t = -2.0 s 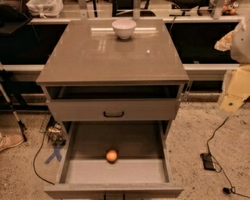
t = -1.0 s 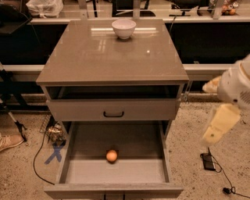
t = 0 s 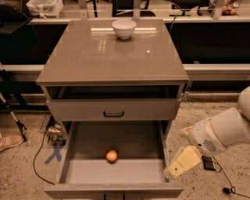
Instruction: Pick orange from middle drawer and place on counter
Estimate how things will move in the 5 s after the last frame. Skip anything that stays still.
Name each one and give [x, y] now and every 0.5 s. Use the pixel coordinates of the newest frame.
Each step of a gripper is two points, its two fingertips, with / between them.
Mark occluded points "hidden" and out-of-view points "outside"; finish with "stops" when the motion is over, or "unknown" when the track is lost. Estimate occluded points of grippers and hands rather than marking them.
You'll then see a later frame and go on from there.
robot gripper with yellow fingers: [166, 175]/[179, 133] [160, 177]/[176, 140] [148, 181]/[170, 149] [147, 181]/[170, 150] [138, 181]/[160, 151] [131, 180]/[150, 151] [130, 180]/[150, 150] [123, 177]/[141, 144] [116, 175]/[133, 140] [109, 171]/[128, 138] [105, 168]/[125, 137]

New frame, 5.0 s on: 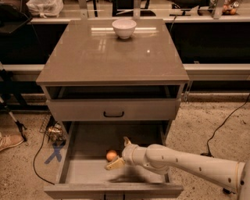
orange: [112, 156] [112, 156] [112, 156] [112, 156] [112, 156] [113, 154] [116, 153] [122, 152] [134, 146] [134, 150] [136, 145]
robot gripper with yellow fingers: [105, 168]/[125, 137] [103, 168]/[121, 138] [101, 168]/[120, 138] [101, 168]/[119, 140] [100, 166]/[116, 141] [104, 159]/[113, 145] [109, 156]/[115, 146] [115, 155]/[120, 144] [127, 150]/[130, 138] [126, 155]/[130, 142] [128, 150]/[132, 137]

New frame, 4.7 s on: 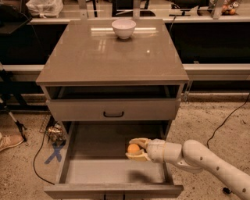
orange: [134, 150] [137, 143] [144, 131] [150, 121] [150, 108] [148, 88] [143, 65] [139, 62] [134, 54] [129, 49] [125, 46]
robot gripper with yellow fingers: [126, 155]/[130, 142] [129, 148]/[133, 135] [135, 136]/[140, 122] [140, 126]/[146, 111] [139, 113]/[146, 98] [137, 92]/[144, 78] [131, 68]/[139, 55] [128, 64]/[136, 52] [123, 56]/[132, 46] [119, 50]/[128, 41] [114, 46]/[125, 38]

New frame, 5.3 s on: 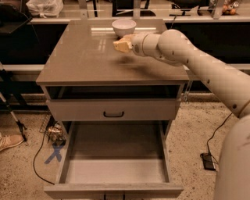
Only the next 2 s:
robot gripper with yellow fingers: [114, 43]/[124, 37] [112, 44]/[122, 37] [113, 45]/[123, 39] [109, 50]/[137, 35] [112, 51]/[148, 34]

